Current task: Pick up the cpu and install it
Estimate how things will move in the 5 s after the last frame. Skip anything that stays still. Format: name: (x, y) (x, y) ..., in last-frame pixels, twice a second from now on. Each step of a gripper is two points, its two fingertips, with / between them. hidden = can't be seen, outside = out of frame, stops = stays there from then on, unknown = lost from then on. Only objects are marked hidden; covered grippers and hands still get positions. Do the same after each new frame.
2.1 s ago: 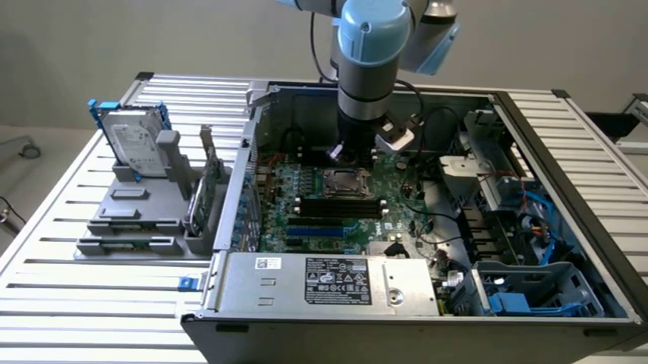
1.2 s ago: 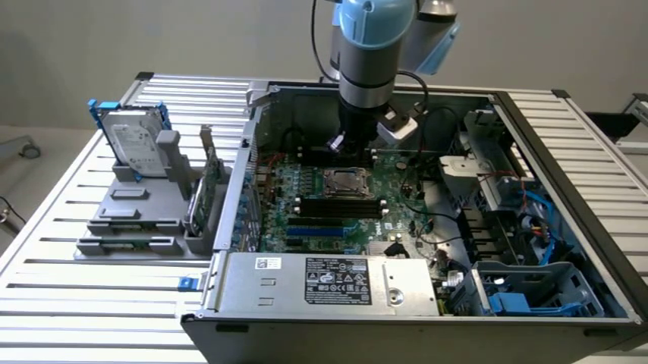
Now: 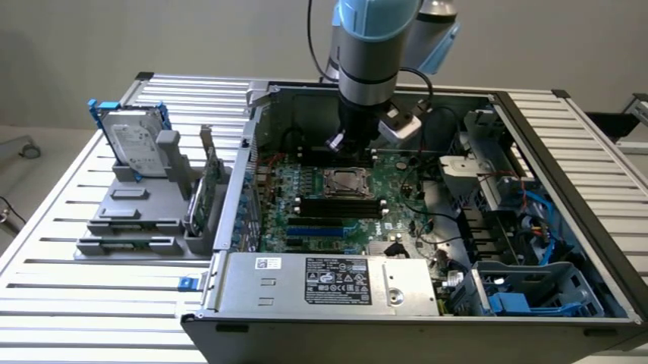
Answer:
gripper: (357, 157)/(358, 156) (357, 158)/(357, 158) (355, 160)/(355, 160) (354, 161)/(354, 161) (352, 162)/(352, 162) (350, 164)/(350, 164) (348, 167)/(348, 167) (345, 169)/(346, 169) (343, 172)/(343, 172) (340, 174)/(340, 174) (337, 176)/(338, 175)

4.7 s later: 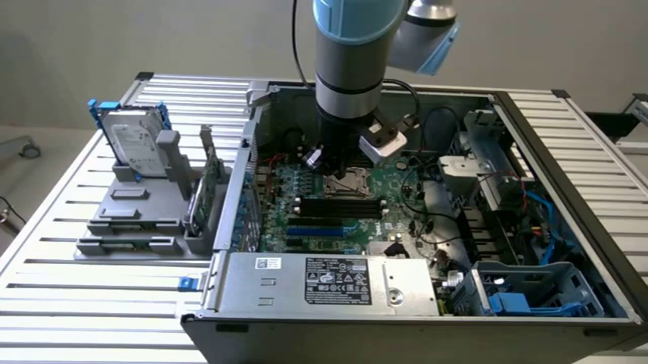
gripper: (339, 175)/(339, 175) (337, 176)/(337, 176) (337, 175)/(337, 175) (336, 176)/(337, 175) (333, 176)/(333, 176) (330, 178)/(331, 177) (330, 180)/(330, 180) stops

